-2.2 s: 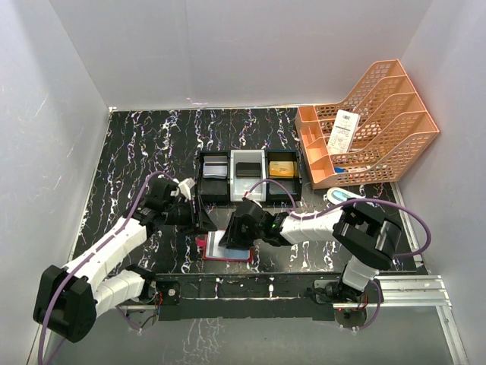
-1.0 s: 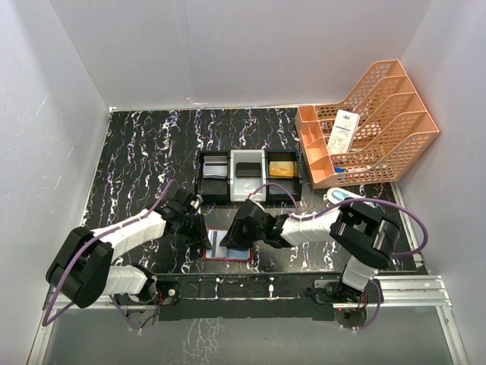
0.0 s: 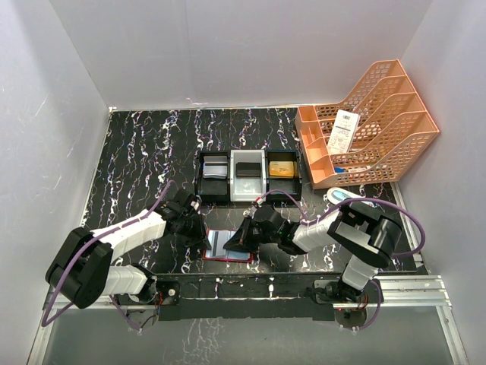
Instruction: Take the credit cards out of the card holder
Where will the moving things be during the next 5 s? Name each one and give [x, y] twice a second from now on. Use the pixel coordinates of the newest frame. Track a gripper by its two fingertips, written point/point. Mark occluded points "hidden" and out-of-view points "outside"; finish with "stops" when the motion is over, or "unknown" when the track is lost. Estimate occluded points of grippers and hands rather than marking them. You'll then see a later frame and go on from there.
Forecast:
robot's left gripper: [209, 247]/[210, 247] [209, 247]/[210, 247] [209, 247]/[210, 247] [209, 247]/[210, 247] [204, 240]/[212, 238] [214, 239]/[221, 236] [214, 247]/[216, 246] [213, 248]/[215, 247] [213, 248]/[215, 247] [207, 247]/[212, 246] [215, 239]/[223, 236]
robot's right gripper: [224, 246]/[225, 247] [230, 247]/[231, 248] [233, 247]/[234, 248] [235, 246]/[236, 247] [232, 249]/[233, 250] [224, 249]/[225, 250] [224, 248]/[226, 249] [228, 248]/[230, 250] stops

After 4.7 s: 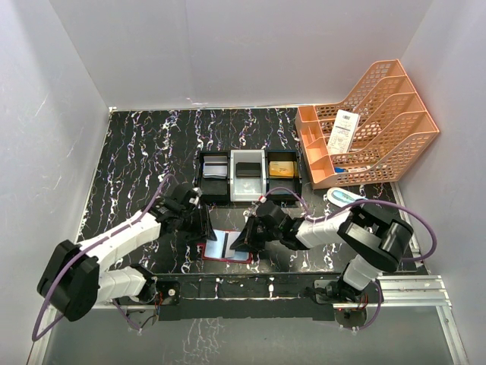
grey card with black stripe: [229, 245] [228, 244] [227, 244] [230, 242] [239, 228] [247, 198] [238, 185] [221, 176] [218, 170] stops
robot's left gripper: [206, 241]/[216, 239] [215, 246]/[220, 245] [216, 249]/[220, 248] [216, 249]/[221, 247] [208, 240]/[220, 237] [189, 216]/[215, 212] [159, 205]/[184, 196] [152, 202]/[178, 193] stops
robot's right gripper: [231, 247]/[232, 248] [229, 247]/[231, 248] [227, 244]/[230, 246] [230, 242]/[231, 243] [238, 230]/[240, 230] [245, 200]/[247, 200] [241, 191]/[242, 189] [220, 172]/[221, 171] [214, 168]/[215, 166] [218, 161]/[219, 159] [220, 163]/[220, 161]

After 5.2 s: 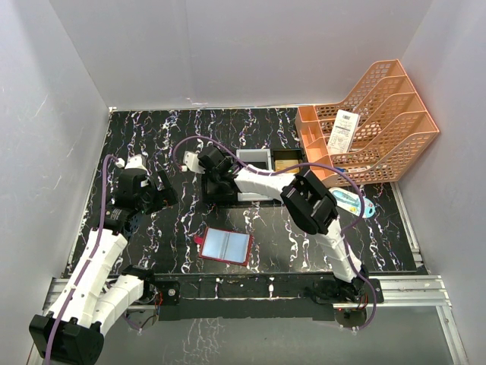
red card holder: [226, 246] [226, 246] [226, 246] [226, 246] [226, 246] [221, 247] [220, 247] [220, 247] [220, 247] [219, 246] [231, 238]
robot's left gripper: [149, 203]/[176, 193] [149, 203]/[176, 193] [169, 202]/[192, 196] [206, 230]/[225, 229] [206, 238]/[217, 238] [212, 243]/[216, 243] [213, 244]/[216, 243] [207, 244]/[215, 243] [209, 245]/[215, 244] [212, 246]/[217, 245] [205, 246]/[219, 244]
robot's right gripper: [222, 166]/[223, 163] [218, 171]/[221, 158] [225, 176]/[241, 166] [240, 236]/[250, 239] [239, 244]/[246, 247] [234, 246]/[237, 248] [224, 245]/[230, 248] [234, 244]/[242, 247] [234, 247]/[239, 248] [224, 244]/[225, 245] [247, 235]/[249, 236]

